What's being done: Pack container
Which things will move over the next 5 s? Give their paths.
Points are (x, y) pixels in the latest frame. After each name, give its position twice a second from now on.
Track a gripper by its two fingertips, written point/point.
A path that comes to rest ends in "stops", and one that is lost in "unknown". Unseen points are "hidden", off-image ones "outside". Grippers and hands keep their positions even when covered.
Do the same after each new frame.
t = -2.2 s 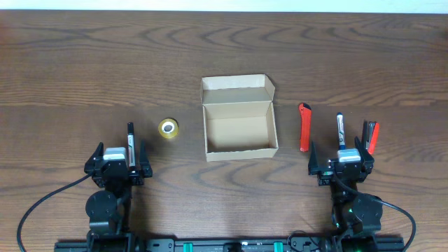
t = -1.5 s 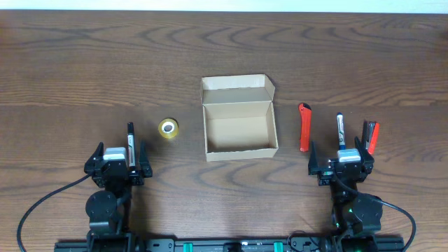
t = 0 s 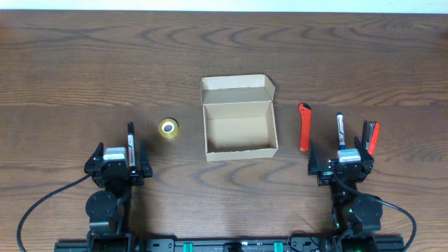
robot's right gripper: (312, 143)/(351, 138) (320, 136)/(357, 138) (317, 104)/(353, 103) (305, 114)/(336, 120) (304, 121)/(336, 124) (291, 122)/(322, 124) (289, 125)/(319, 128) (295, 124)/(325, 127) (296, 124)/(325, 127) (309, 124)/(310, 124) (305, 120)/(306, 120)

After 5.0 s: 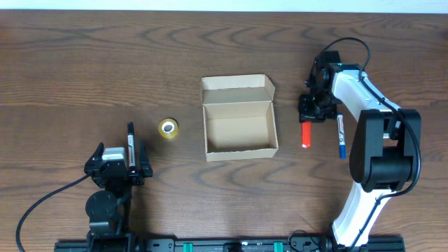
red utility knife: (306, 124) (281, 114) (247, 127) (250, 127) (244, 130) (239, 136) stops
robot's right gripper: (305, 120)/(306, 120) (283, 72)/(284, 72) (242, 126)/(242, 125) (245, 126)/(245, 125) (240, 129)/(240, 129) (239, 134)/(239, 123) (251, 90)/(266, 69) (371, 99)/(405, 107) (339, 128)/(365, 134) (330, 139)/(353, 143) (332, 134)/(356, 137)

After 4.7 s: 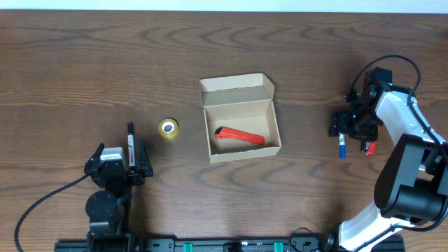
blue-capped marker: (341, 135) (341, 135) (342, 136) (340, 134) (308, 64) (277, 96) (245, 127) (246, 134) (253, 140) stops
robot's right gripper: (331, 134)/(354, 137) (331, 137)/(354, 139) (338, 138)/(345, 139) (338, 136)/(338, 136) (302, 68)/(302, 68) (247, 127)/(247, 127) (246, 127)/(246, 127) (246, 136)/(246, 134) (244, 130)/(244, 116) (288, 66)/(324, 45) (374, 87)/(408, 109)

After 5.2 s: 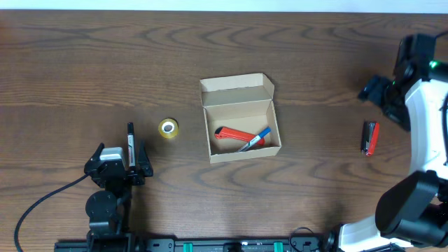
red and black stapler: (370, 138) (370, 138) (370, 138) (370, 138) (370, 138) (368, 137) (366, 137) (365, 137) (323, 106) (270, 92) hidden
robot's right gripper: (366, 102)/(398, 123) (377, 129)/(408, 148) (363, 127)/(394, 142) (353, 128)/(383, 139) (355, 126)/(385, 137) (352, 130)/(381, 141) (356, 132)/(371, 138) (364, 135)/(365, 136) (325, 62)/(327, 61) (256, 99)/(257, 97) (235, 116)/(235, 115)

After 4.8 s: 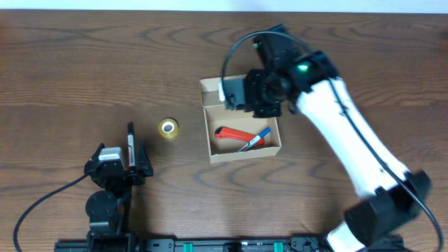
red and black stapler: hidden (236, 124) (249, 127) stops
robot's left gripper: (105, 146)/(141, 142) (105, 146)/(141, 142) (105, 146)/(141, 142) (105, 146)/(141, 142) (104, 165)/(138, 157) (92, 149)/(131, 137) (92, 137)/(129, 130) (107, 130)/(140, 125) (119, 149)/(148, 145) (123, 151)/(149, 148) (130, 152)/(141, 151)
robot's right gripper: (244, 106)/(244, 104) (234, 126)/(233, 125) (246, 130)/(245, 126) (246, 135)/(244, 121) (244, 106)/(247, 79) (325, 61)/(363, 46) (385, 69)/(426, 72) (362, 103)/(395, 109) stops

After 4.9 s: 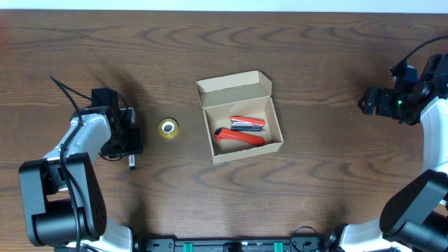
black-capped marker: (131, 146) (134, 146) (141, 132) (202, 99) hidden (237, 130) (234, 146) (240, 148) stops
robot's left gripper: (129, 152)/(142, 150) (135, 153)/(136, 153) (143, 138)/(144, 138) (205, 103)/(205, 104) (232, 112)/(232, 113) (230, 128)/(230, 129) (224, 120)/(230, 148) (216, 81)/(233, 116) (144, 75)/(173, 78) (137, 124)/(163, 122) (144, 126)/(169, 124)

